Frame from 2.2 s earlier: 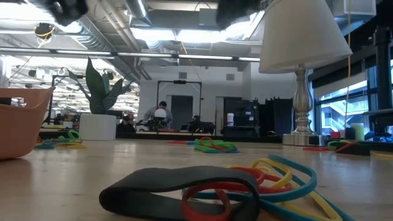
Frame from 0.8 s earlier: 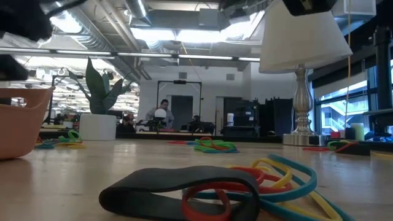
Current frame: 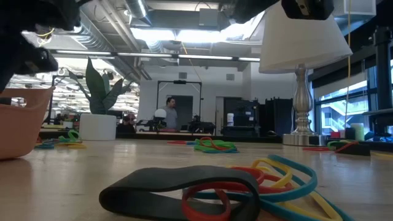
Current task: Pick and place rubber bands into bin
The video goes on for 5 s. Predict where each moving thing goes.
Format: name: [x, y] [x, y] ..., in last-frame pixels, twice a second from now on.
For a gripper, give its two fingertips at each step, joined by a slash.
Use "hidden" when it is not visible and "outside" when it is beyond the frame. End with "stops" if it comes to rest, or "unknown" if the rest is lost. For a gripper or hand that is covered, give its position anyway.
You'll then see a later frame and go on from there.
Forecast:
red rubber band: [232, 190] [232, 190] [232, 190] [232, 190] [232, 189] [235, 181] [237, 160] [203, 154] [189, 160] [189, 169] [185, 166]
yellow rubber band: [287, 190] [287, 190] [287, 190] [287, 190] [288, 190] [289, 184] [265, 150] [223, 150] [208, 166] [204, 168] [203, 168]
blue rubber band: [278, 192] [278, 192] [278, 192] [278, 192] [278, 192] [275, 186] [254, 166] [240, 176] [232, 182] stops
robot's left gripper: outside outside outside outside [4, 31]/[3, 31] [10, 32]/[9, 31] [16, 32]/[15, 32] [28, 33]/[27, 33] stops
robot's right gripper: [237, 24]/[237, 25] [211, 24]/[211, 24] [235, 84]/[238, 87] [235, 148]/[238, 149] [237, 157]/[238, 156] [251, 183]/[251, 183] [237, 92]/[237, 92] [229, 81]/[229, 82] [204, 156]/[207, 156] [202, 159]/[205, 159] [196, 157]/[199, 157]

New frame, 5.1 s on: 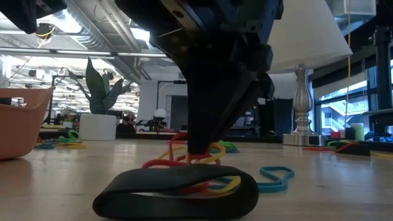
red rubber band: [184, 165] [192, 171] [183, 171] [184, 169] [184, 169] [192, 151] [203, 106] [218, 51] [253, 46] [266, 50] [256, 20]
yellow rubber band: [203, 168] [206, 174] [206, 175] [206, 175] [206, 174] [208, 168] [217, 161] [220, 171] stops
robot's left gripper: [28, 33]/[27, 32] [28, 33]/[27, 32] [28, 33]/[28, 32] [28, 33]/[28, 32] [28, 33]/[28, 32] [28, 33]/[28, 32] [30, 33]/[29, 32] [57, 22]/[54, 19] outside outside outside
robot's right gripper: [195, 156]/[198, 156] [186, 155]/[199, 155] [206, 160]/[217, 159] [207, 160]/[208, 160] [203, 163]/[210, 162] [218, 172]/[219, 171] [214, 53]/[214, 53] outside outside outside outside

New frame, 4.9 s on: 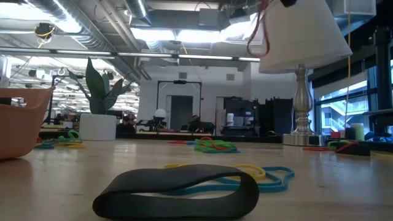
red rubber band: [259, 23] [244, 7] [238, 6] [238, 21] hidden hidden hidden hidden hidden hidden hidden
robot's left gripper: outside outside outside outside outside outside outside outside [33, 37]/[33, 36] [101, 55]/[101, 55] [106, 42]/[106, 42]
robot's right gripper: outside outside outside outside outside outside outside outside/[273, 5] outside/[270, 7] [242, 19]/[244, 24] [265, 65]/[265, 65]

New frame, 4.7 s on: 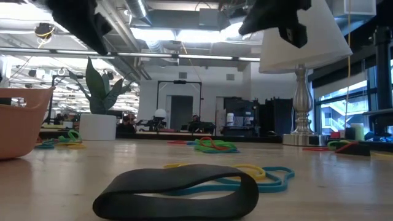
green rubber band: [220, 145] [220, 145] [220, 145] [220, 145] [220, 145] [223, 141] [219, 115] [193, 68] [140, 14] [137, 14] [135, 15]
robot's left gripper: [105, 54]/[105, 54] [103, 37]/[102, 37] [100, 34]/[99, 34] [99, 35]/[99, 35] [99, 35]/[99, 35] [99, 35]/[99, 35] [100, 34]/[100, 34] [111, 24]/[109, 20] [132, 6]/outside [135, 10]/[129, 1] [132, 7]/[132, 6]
robot's right gripper: [239, 35]/[239, 35] [266, 70]/[266, 70] [225, 80]/[225, 80] [217, 117]/[220, 118] [221, 143]/[226, 143] [225, 148]/[226, 148] [229, 112]/[230, 112] [181, 58]/[182, 58] [130, 1]/[130, 2] outside outside

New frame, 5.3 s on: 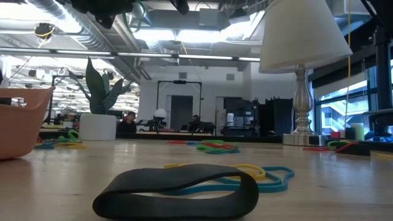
green rubber band: [135, 17] [117, 9] hidden hidden [14, 39] hidden hidden hidden hidden hidden hidden
robot's left gripper: [132, 7]/[132, 7] [131, 12]/[131, 12] outside outside outside outside outside [85, 36]/[85, 36] [126, 26]/[126, 26] [119, 43]/[119, 43] [119, 43]/[119, 43]
robot's right gripper: outside [152, 20]/[157, 27] [180, 24]/[183, 31] [266, 27]/[266, 40] [299, 36]/[297, 51] [320, 23]/[314, 42] [326, 22]/[320, 38] [392, 49]/[392, 49] outside outside outside

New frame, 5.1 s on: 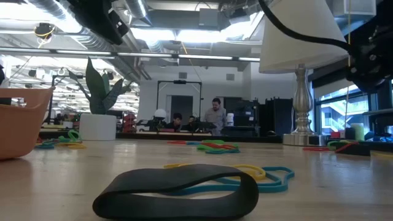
blue rubber band: hidden hidden [271, 21] hidden hidden hidden hidden hidden [9, 14] hidden hidden
robot's left gripper: [120, 42]/[120, 42] [125, 41]/[123, 39] [146, 17]/[137, 5] outside outside outside [139, 13]/[139, 12] [79, 16]/[79, 15] outside outside outside
robot's right gripper: outside outside [275, 21]/[275, 21] outside outside outside outside/[202, 3] [276, 39]/[281, 45] [349, 45]/[344, 58] [347, 44]/[343, 54] [347, 43]/[343, 53]

